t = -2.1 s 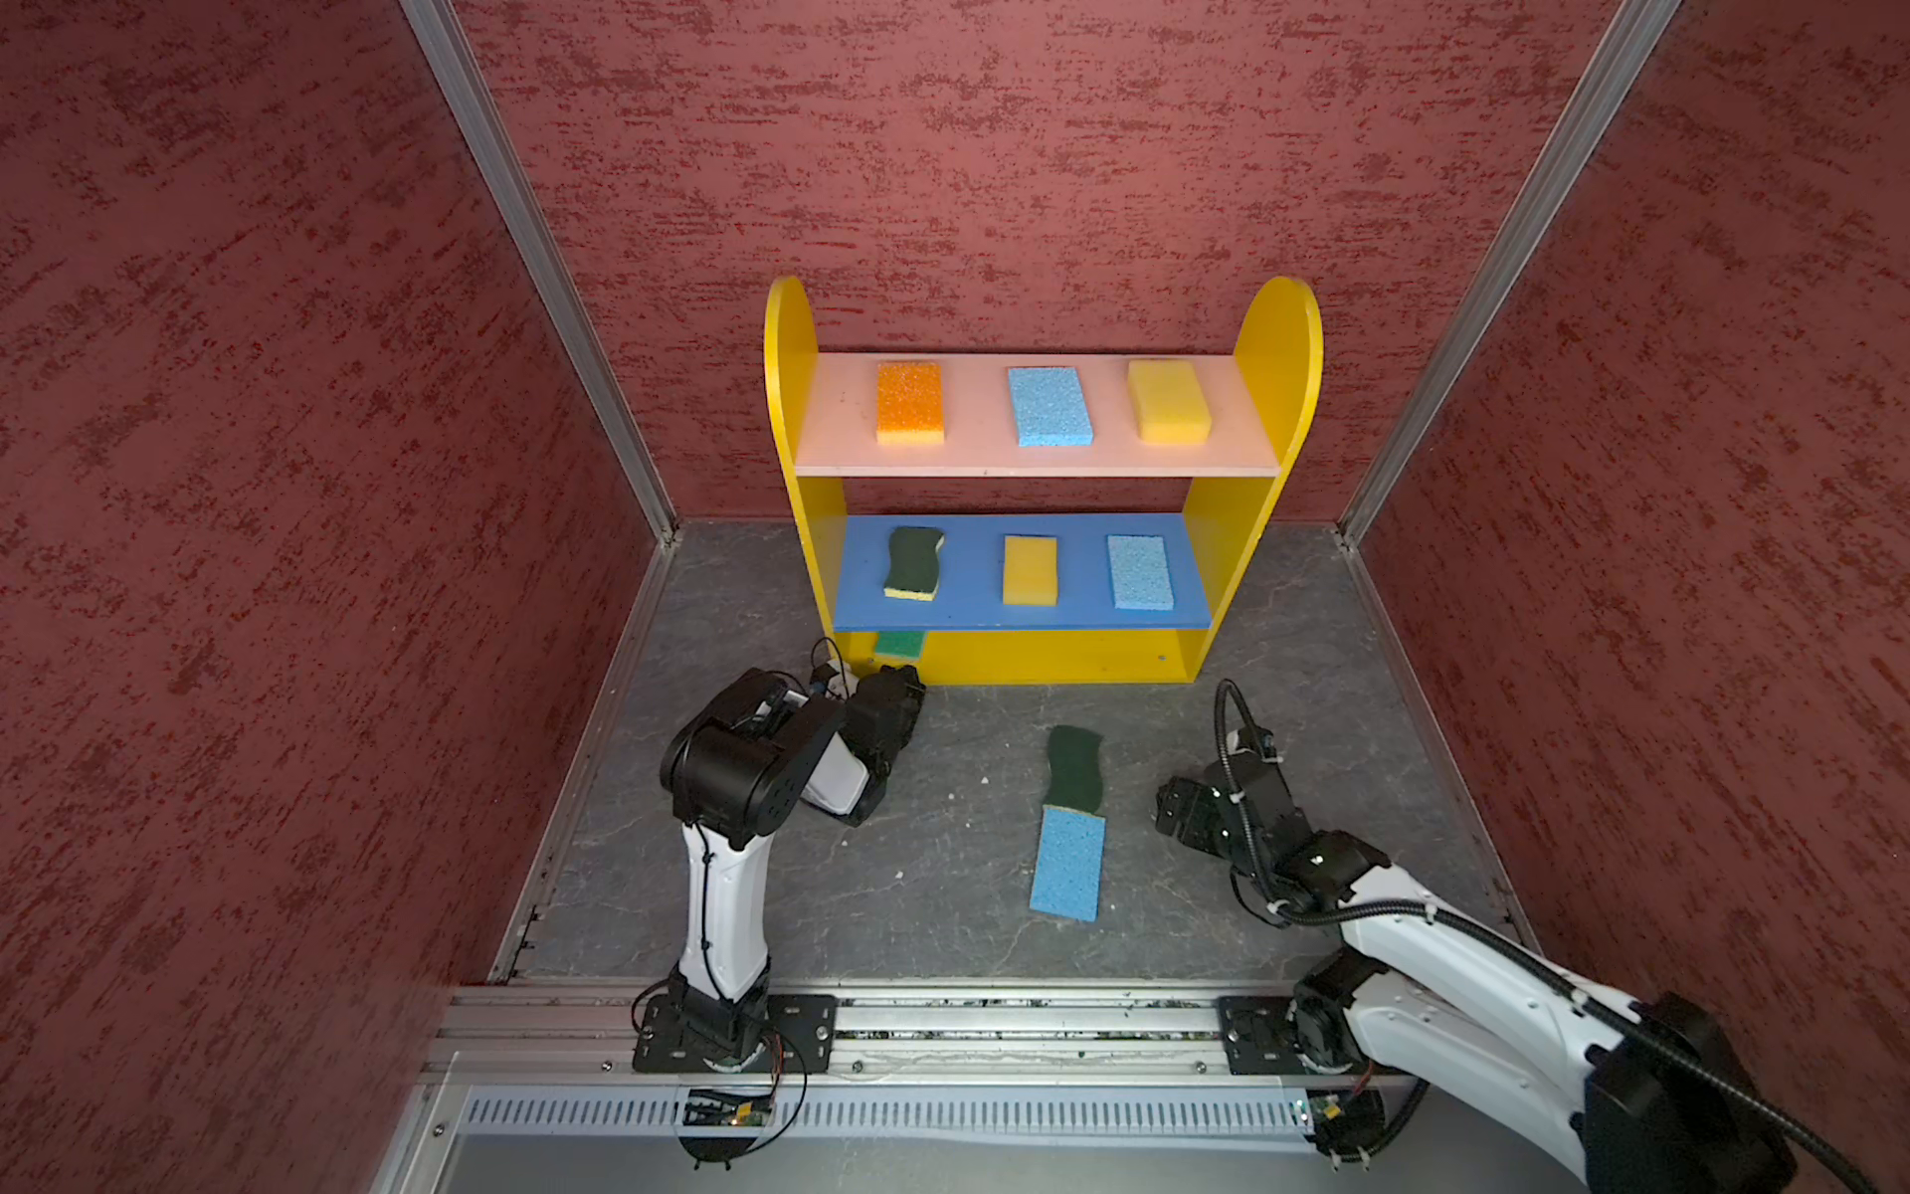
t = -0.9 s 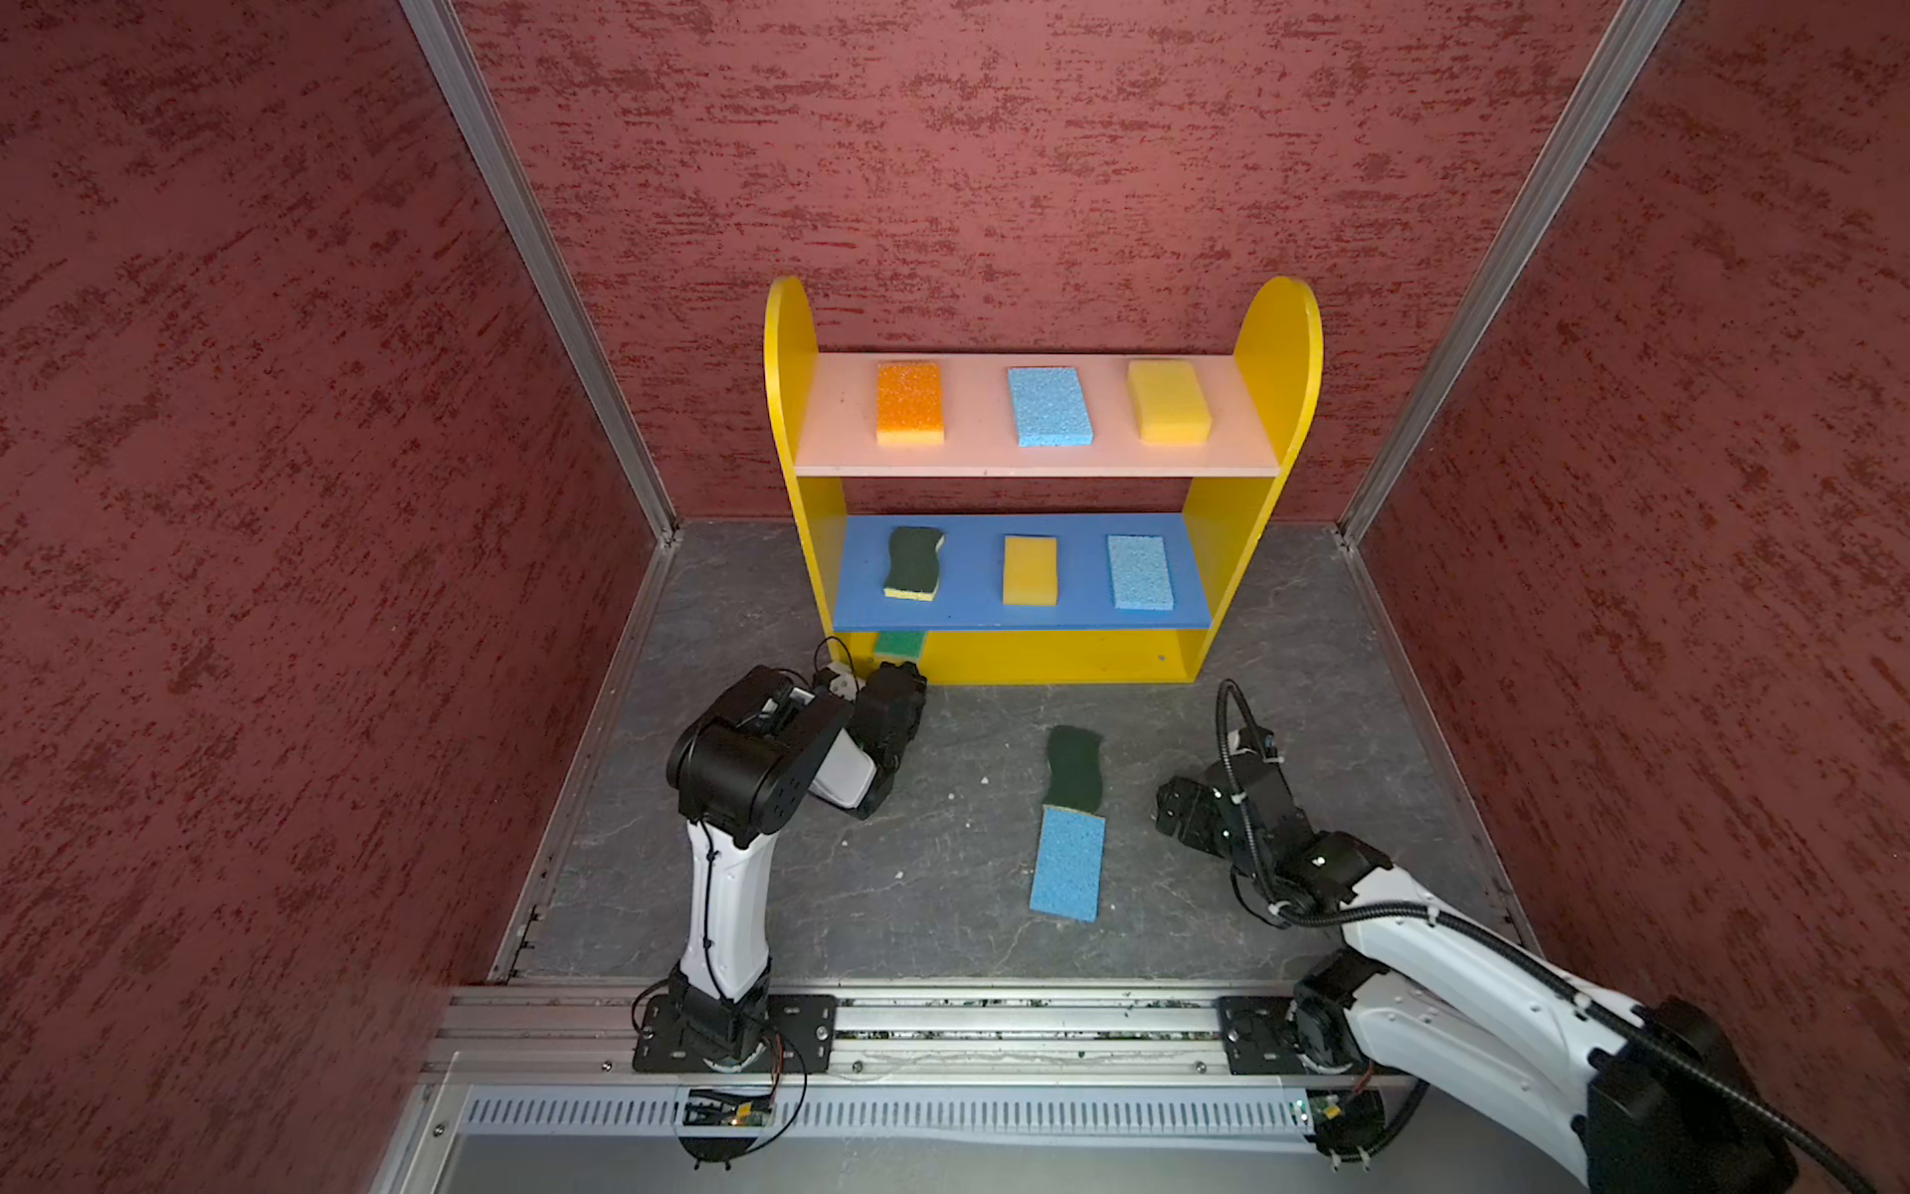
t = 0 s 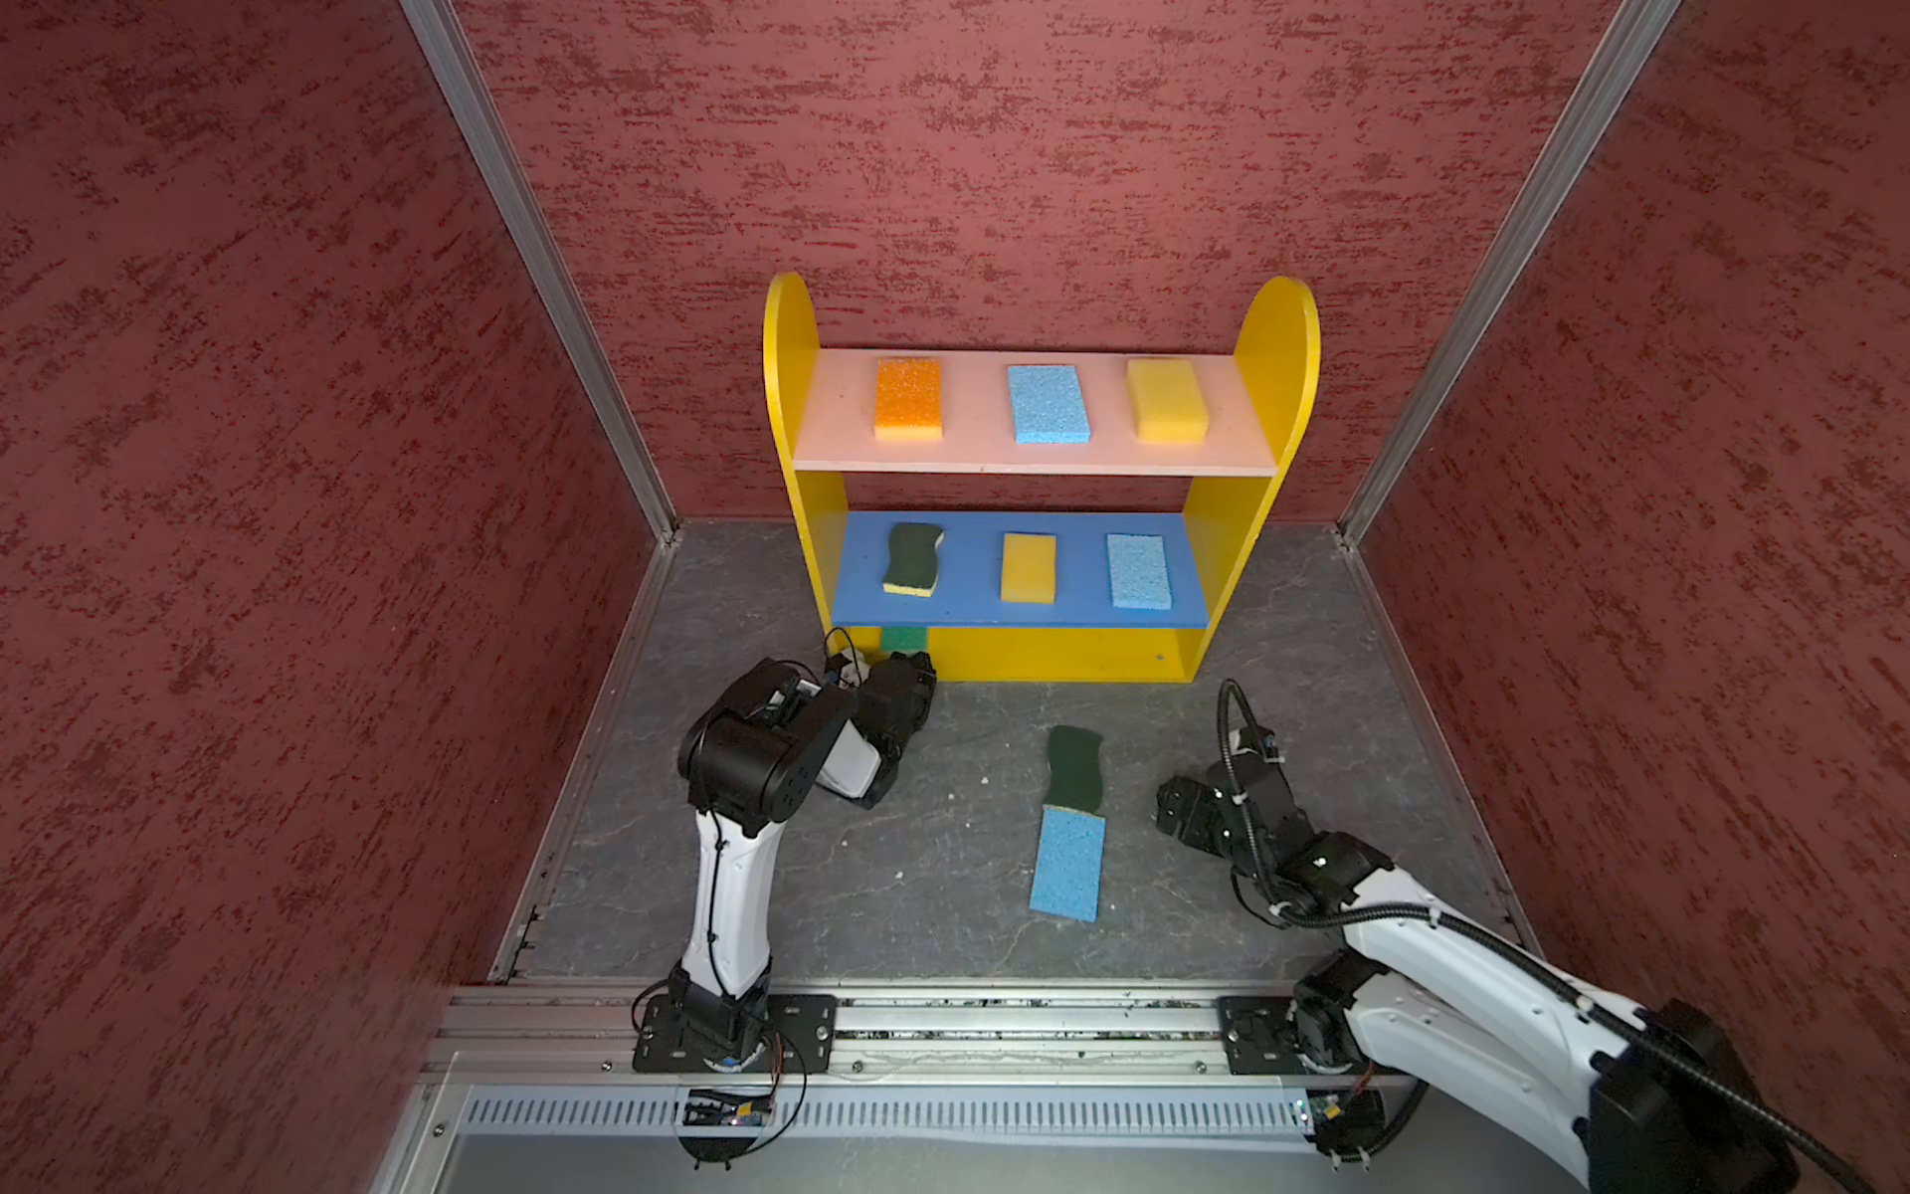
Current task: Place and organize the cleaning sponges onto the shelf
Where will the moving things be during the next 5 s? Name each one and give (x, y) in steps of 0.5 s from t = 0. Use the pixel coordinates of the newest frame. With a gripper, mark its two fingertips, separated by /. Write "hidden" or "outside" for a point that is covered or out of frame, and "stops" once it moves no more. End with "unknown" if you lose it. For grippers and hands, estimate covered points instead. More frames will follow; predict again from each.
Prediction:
robot's left gripper: (926, 657)/(926, 657) (917, 687)/(918, 684) (907, 706)/(921, 693) (872, 734)/(904, 716) (858, 762)/(896, 744) (852, 773)/(891, 755) (851, 781)/(891, 762) (843, 793)/(883, 772) (838, 803)/(878, 782) stops
robot's right gripper: (1160, 792)/(1223, 814) (1159, 798)/(1223, 820) (1157, 790)/(1219, 819) (1131, 801)/(1192, 833) (1094, 819)/(1159, 850) (1065, 842)/(1133, 869) (1047, 863)/(1119, 883) (1039, 877)/(1113, 892) (1025, 885)/(1101, 897) stops

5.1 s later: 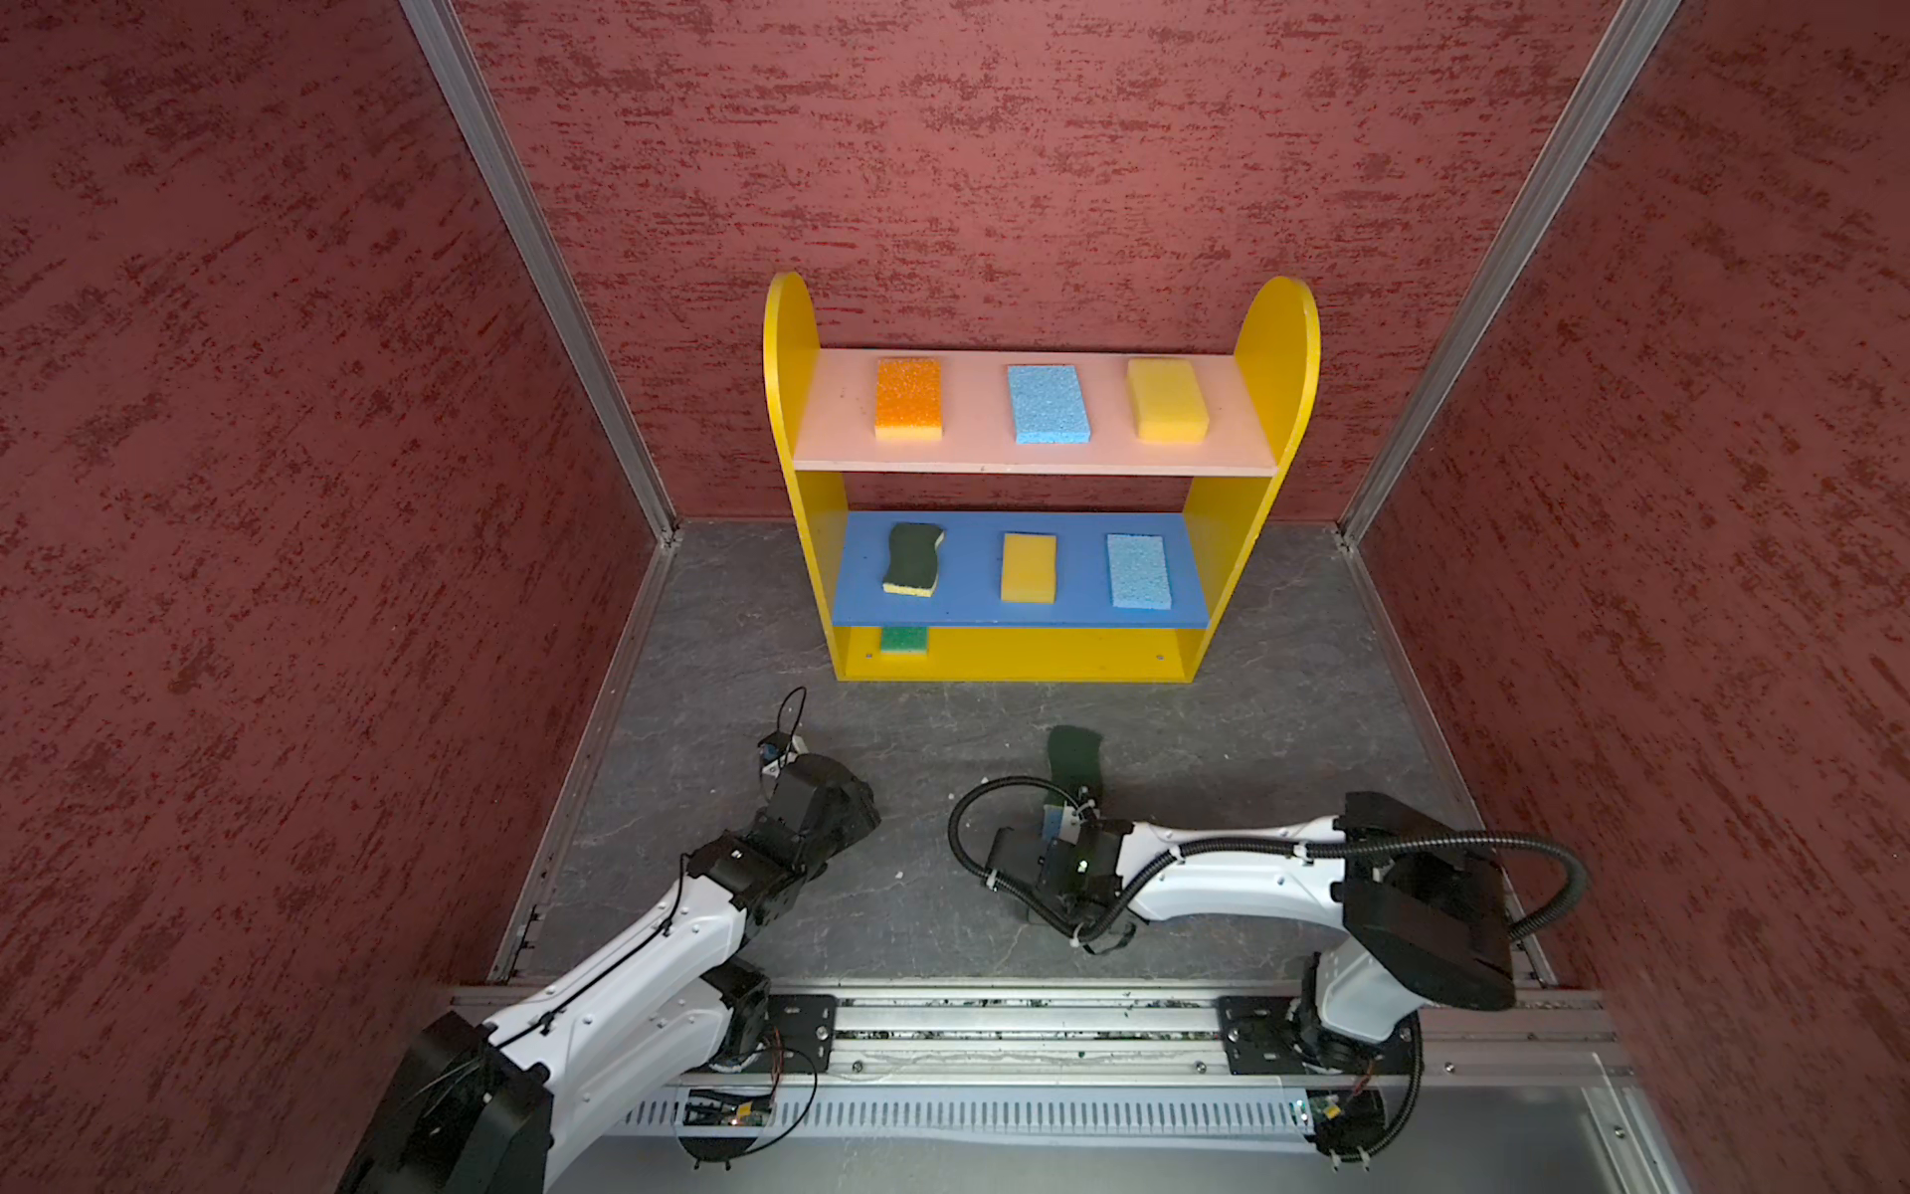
blue sponge: (1068, 863) (1071, 863) (1071, 853) (1046, 819) (1022, 773) (1019, 741) (1023, 713) (1024, 693) (1020, 678) (1018, 663) (1018, 657)
robot's left gripper: (830, 814)/(869, 791) (829, 814)/(869, 790) (829, 814)/(869, 790) (827, 806)/(865, 782) (811, 806)/(849, 780) (804, 806)/(843, 780) (803, 791)/(842, 766) stops
robot's right gripper: (1035, 896)/(1099, 903) (1046, 899)/(1101, 906) (1058, 916)/(1115, 916) (1027, 858)/(1085, 854) (1004, 822)/(1059, 811) (999, 759)/(1052, 751) (1003, 758)/(1053, 749) (1002, 727)/(1050, 720) (1002, 715)/(1050, 708) (999, 696)/(1047, 689) (1000, 686)/(1047, 679)

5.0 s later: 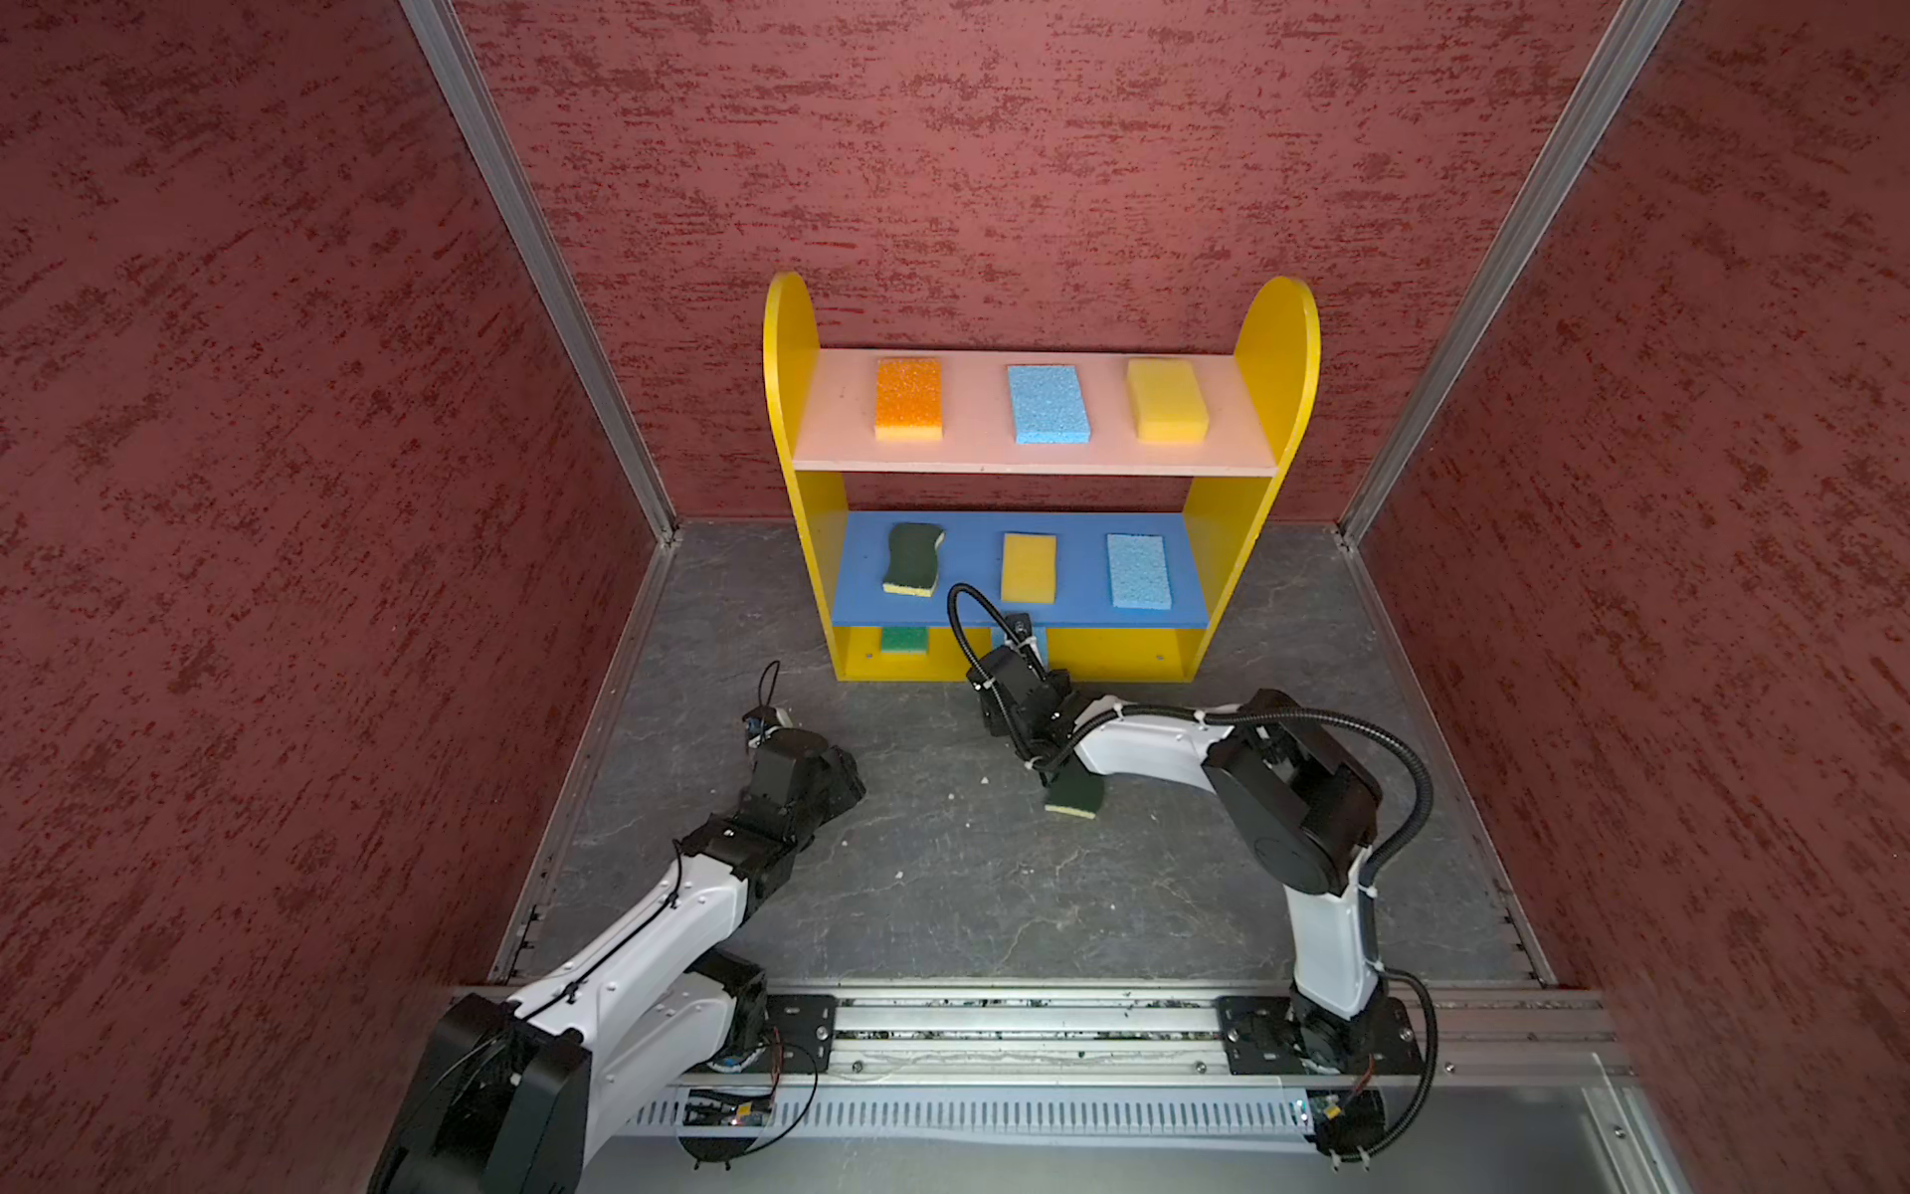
robot's right gripper: (1000, 686)/(1047, 679) (1002, 672)/(1051, 667) (997, 660)/(1046, 657) (995, 656)/(1048, 653) (997, 659)/(1053, 656) (991, 676)/(1049, 669) (999, 716)/(1045, 713) (1006, 725)/(1008, 725) stops

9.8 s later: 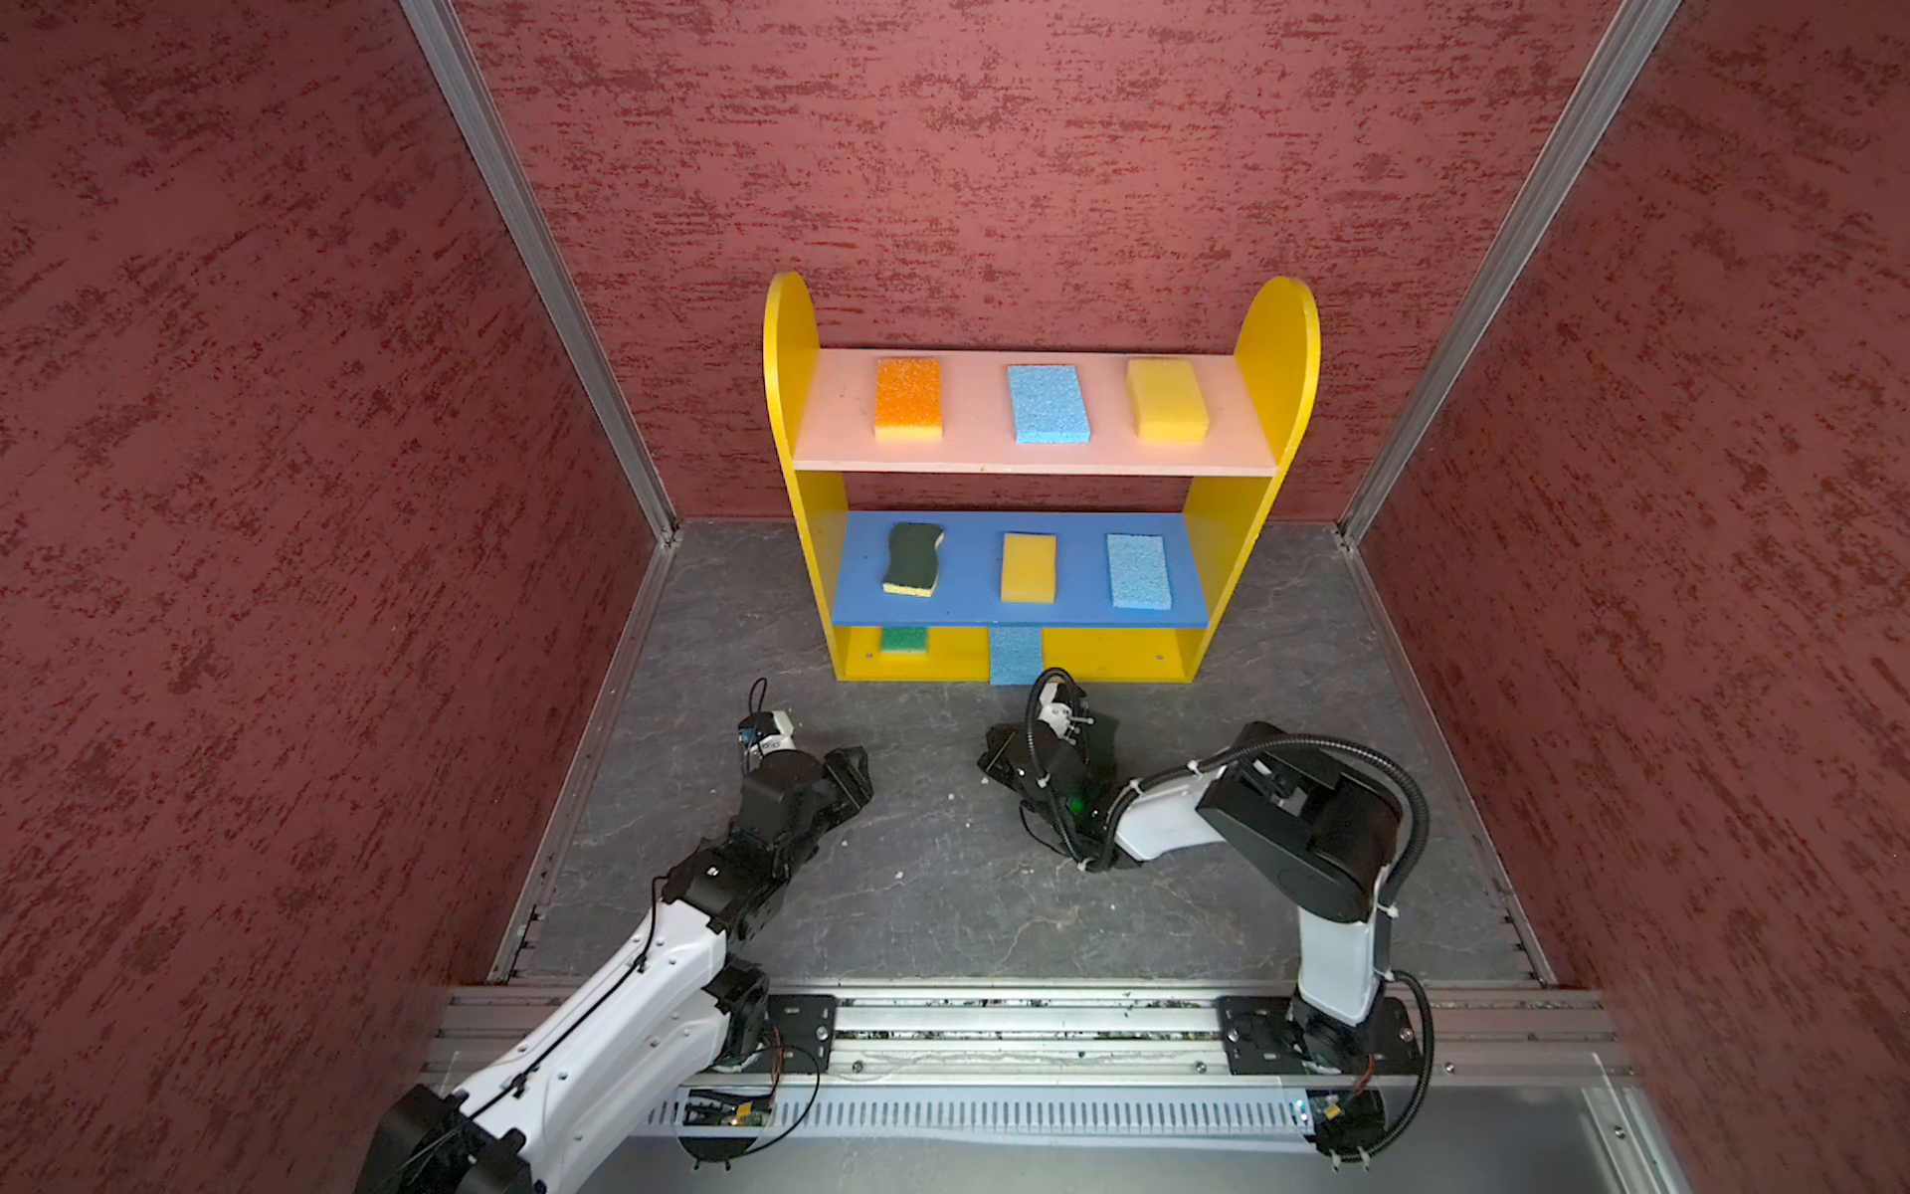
robot's right gripper: (992, 731)/(992, 731) (1018, 714)/(1018, 714) (1026, 691)/(1026, 691) (1022, 682)/(1022, 682) (1022, 674)/(1022, 674) (1021, 667)/(1021, 667) stops

